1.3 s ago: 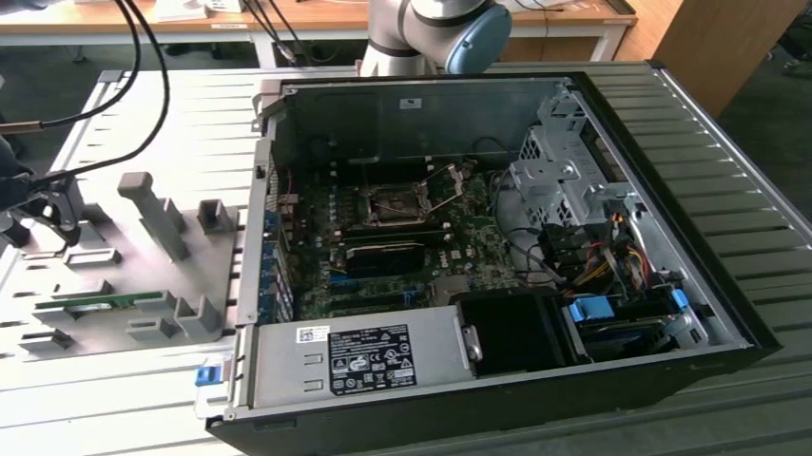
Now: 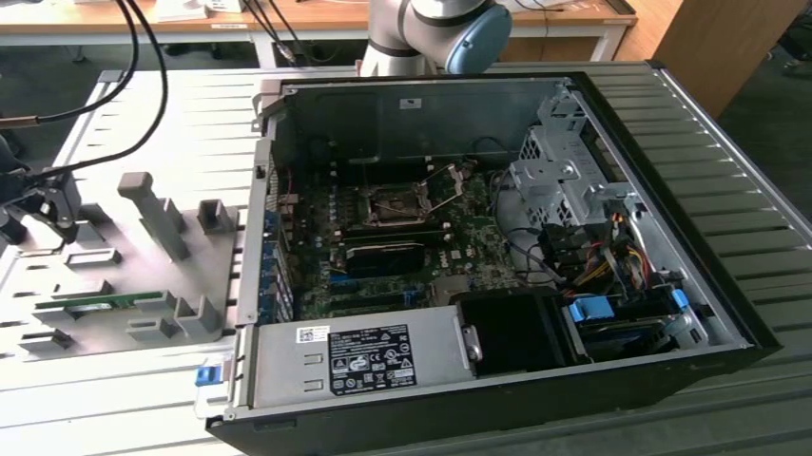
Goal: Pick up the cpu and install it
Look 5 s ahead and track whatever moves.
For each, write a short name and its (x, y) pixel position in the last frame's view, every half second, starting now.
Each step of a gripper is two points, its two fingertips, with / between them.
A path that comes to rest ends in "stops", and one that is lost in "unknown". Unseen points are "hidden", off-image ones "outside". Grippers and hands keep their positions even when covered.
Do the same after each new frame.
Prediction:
silver square CPU: (44, 239) (43, 238) (41, 236) (39, 235) (37, 233) (35, 232) (33, 230) (31, 229) stops
gripper: (80, 255)/(37, 259) (79, 254)/(35, 258) (78, 253)/(35, 257) (76, 252)/(33, 255) (74, 250)/(30, 253) (72, 247)/(28, 251) (70, 246)/(26, 249) stops

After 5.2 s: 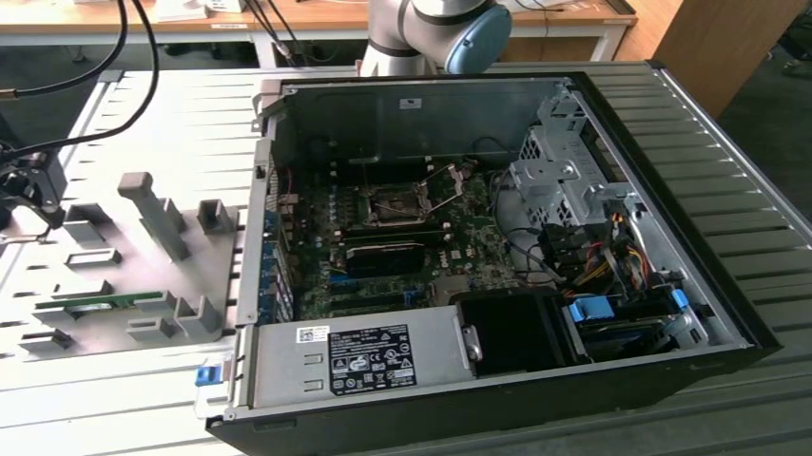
silver square CPU: (27, 224) (25, 224) (23, 222) (20, 219) (16, 215) (12, 211) (9, 207) (7, 205) (6, 204) stops
gripper: (66, 242)/(21, 245) (65, 241)/(20, 245) (64, 240)/(19, 243) (61, 237)/(16, 241) (58, 234)/(12, 237) (54, 230)/(7, 233) (50, 227)/(3, 230) (49, 225)/(2, 228) (47, 224)/outside stops

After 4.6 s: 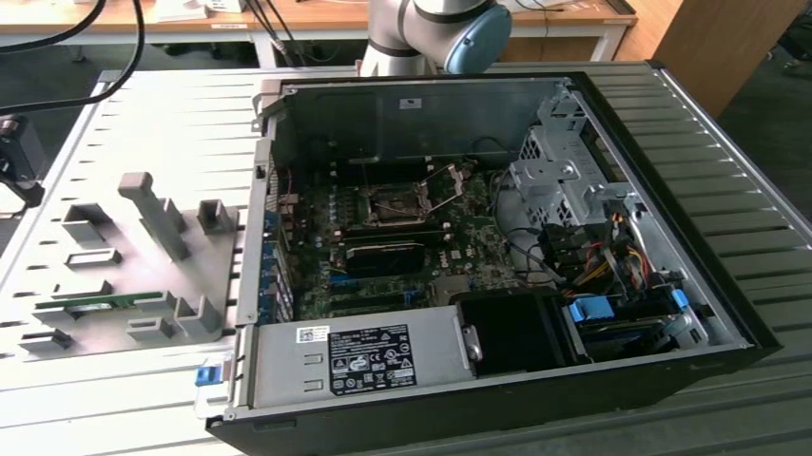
gripper: (45, 222)/outside (43, 220)/outside (42, 219)/outside (40, 217)/outside (37, 214)/outside (31, 208)/outside (22, 199)/outside (13, 191)/outside (6, 184)/outside outside outside

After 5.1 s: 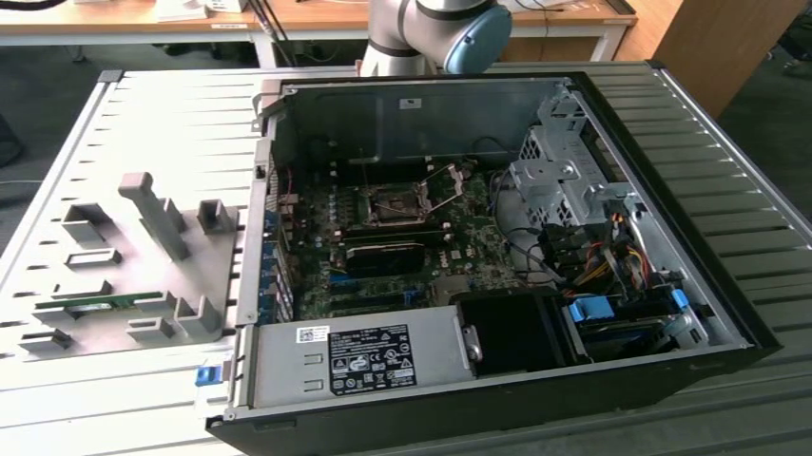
gripper: outside outside outside outside outside outside outside (8, 142)/outside (20, 141)/outside (29, 140)/outside (39, 140)/outside

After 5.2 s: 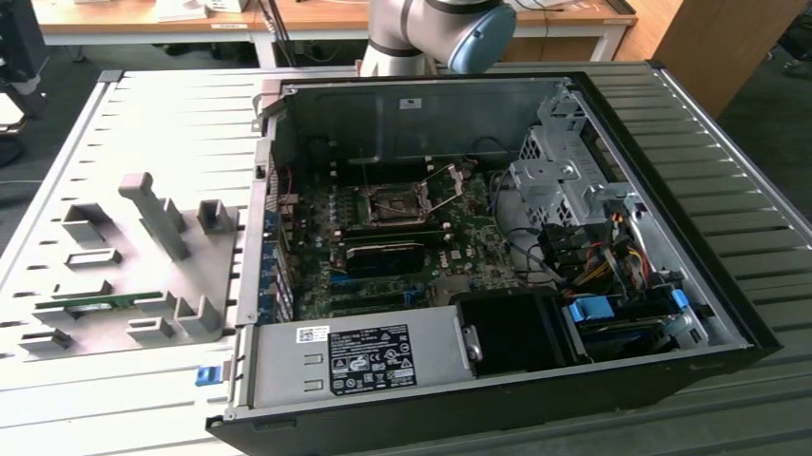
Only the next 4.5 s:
silver square CPU: (3, 111) (5, 111) (8, 111) (11, 110) (15, 110) (19, 110) (22, 110) (25, 110) (29, 110) (33, 110)
gripper: (43, 139)/outside (50, 139)/outside (53, 138)/outside (56, 138)/outside (60, 138)/(3, 139) (63, 138)/(7, 139) (68, 137)/(11, 138) (72, 137)/(15, 138) (75, 137)/(19, 138) (79, 136)/(22, 137)

